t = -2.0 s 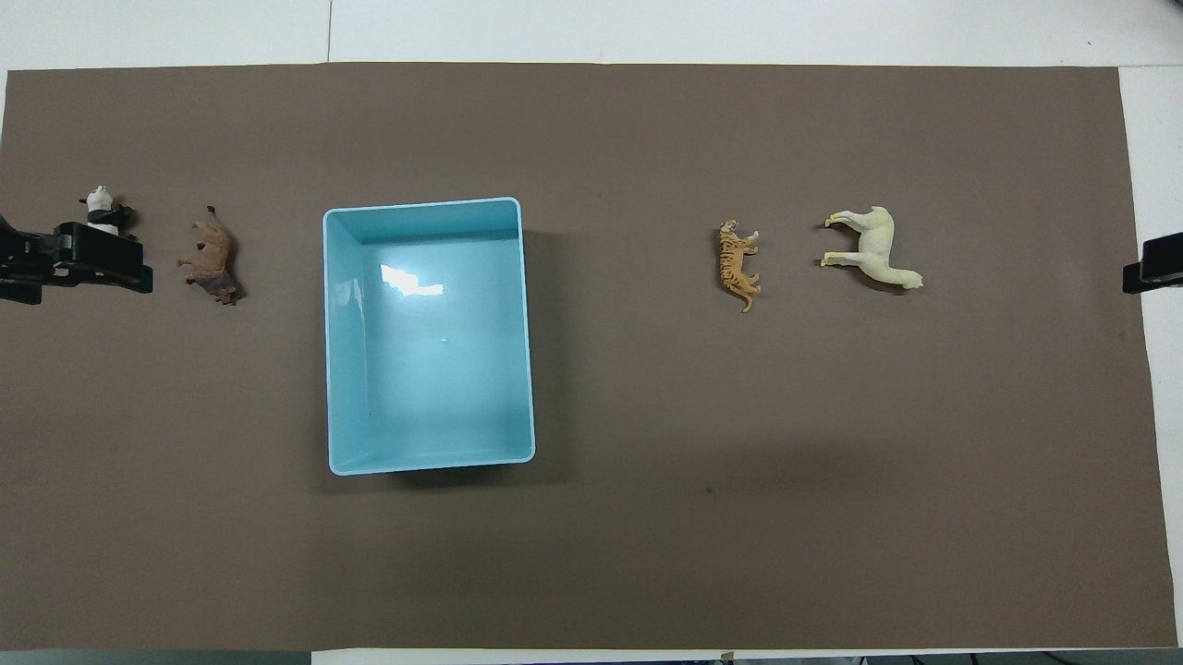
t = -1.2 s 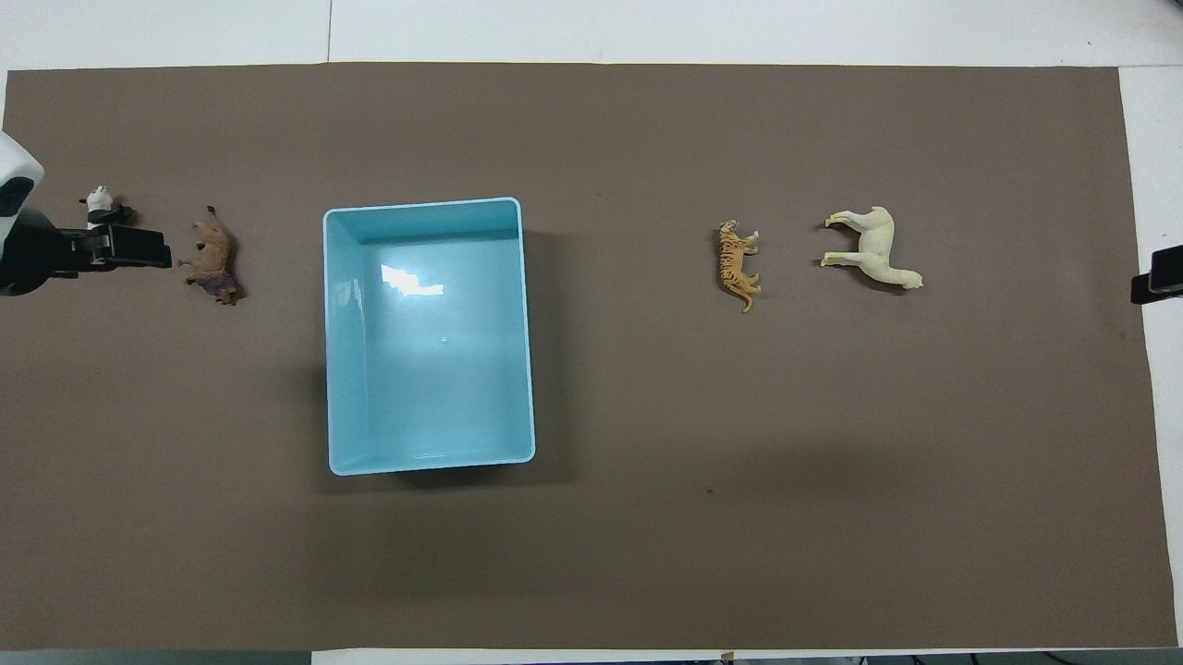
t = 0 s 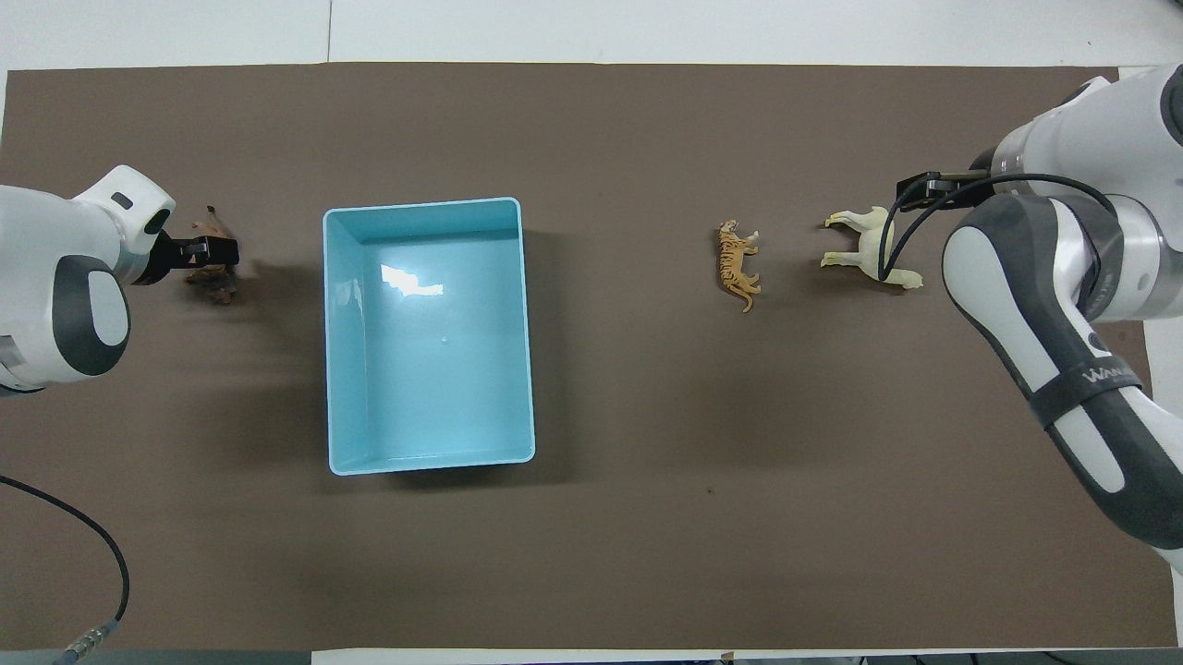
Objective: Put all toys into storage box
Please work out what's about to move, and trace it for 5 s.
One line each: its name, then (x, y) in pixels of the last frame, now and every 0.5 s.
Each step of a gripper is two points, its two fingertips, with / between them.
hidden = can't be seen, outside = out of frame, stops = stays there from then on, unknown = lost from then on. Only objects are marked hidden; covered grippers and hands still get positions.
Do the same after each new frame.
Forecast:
brown toy lion: (213, 259) (213, 259) (214, 255) (239, 239) (392, 274) (420, 309) (453, 329) (486, 308) hidden (486, 308) hidden
cream toy horse: (874, 249) (874, 249) (874, 249) (874, 249) (874, 249) (848, 235) (782, 220) (680, 240) hidden hidden (422, 355)
robot's left gripper: (228, 254)/(164, 263) (232, 263)/(174, 270) (223, 259)/(182, 265) (245, 230)/(198, 245) (419, 264)/(371, 286) (427, 299)/(383, 318) (426, 290)/(357, 321) (211, 237)/(127, 260) (83, 195)/(1, 209) (114, 186)/(42, 196) (121, 199)/(51, 207)
robot's right gripper: (980, 205)/(906, 203) (932, 203)/(864, 203) (917, 223)/(851, 227) (911, 235)/(847, 244) (892, 244)/(854, 249) (863, 233)/(835, 238) (819, 214)/(786, 216) (714, 241)/(678, 240) (508, 353)/(472, 353) (468, 361)/(423, 359) (543, 323)/(466, 306)

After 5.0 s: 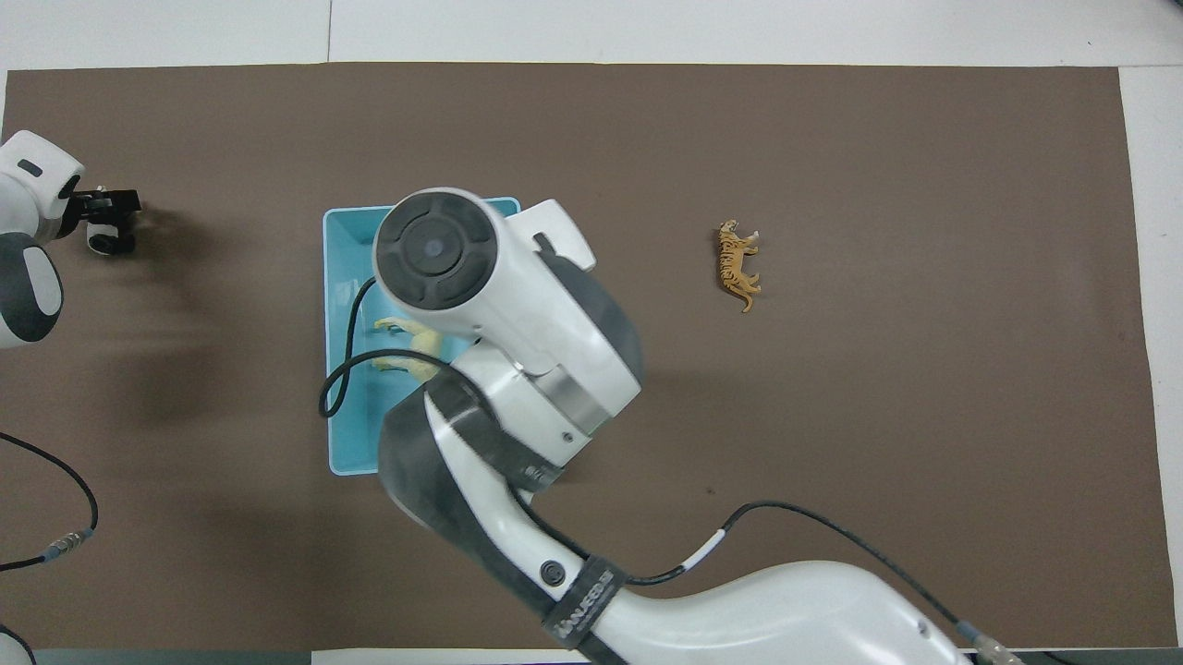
toy panda: (107, 222) (107, 222) (104, 183) (332, 270) (422, 322) (467, 334) (477, 336) hidden hidden hidden (479, 336)
orange toy tiger: (737, 264) hidden (737, 264) (737, 264) (737, 264) (739, 266) hidden hidden hidden hidden (446, 338)
robot's left gripper: (122, 199)/(52, 207) (123, 205)/(82, 211) (120, 162)/(77, 177) (356, 251)/(315, 268) (429, 295)/(391, 313) (421, 281)/(353, 314) (211, 236)/(122, 268) (166, 260)/(71, 285) (150, 308)/(51, 325) (159, 318)/(61, 329) (158, 302)/(61, 313)
robot's right gripper: (553, 316)/(475, 298) (720, 213)/(648, 190) (767, 237)/(703, 217) (771, 266)/(709, 249) (768, 264)/(707, 250) (748, 264)/(722, 258) (699, 259)/(674, 254) (478, 340)/(450, 338) (467, 340)/(416, 333) (559, 263)/(477, 234) (894, 113)/(802, 102)

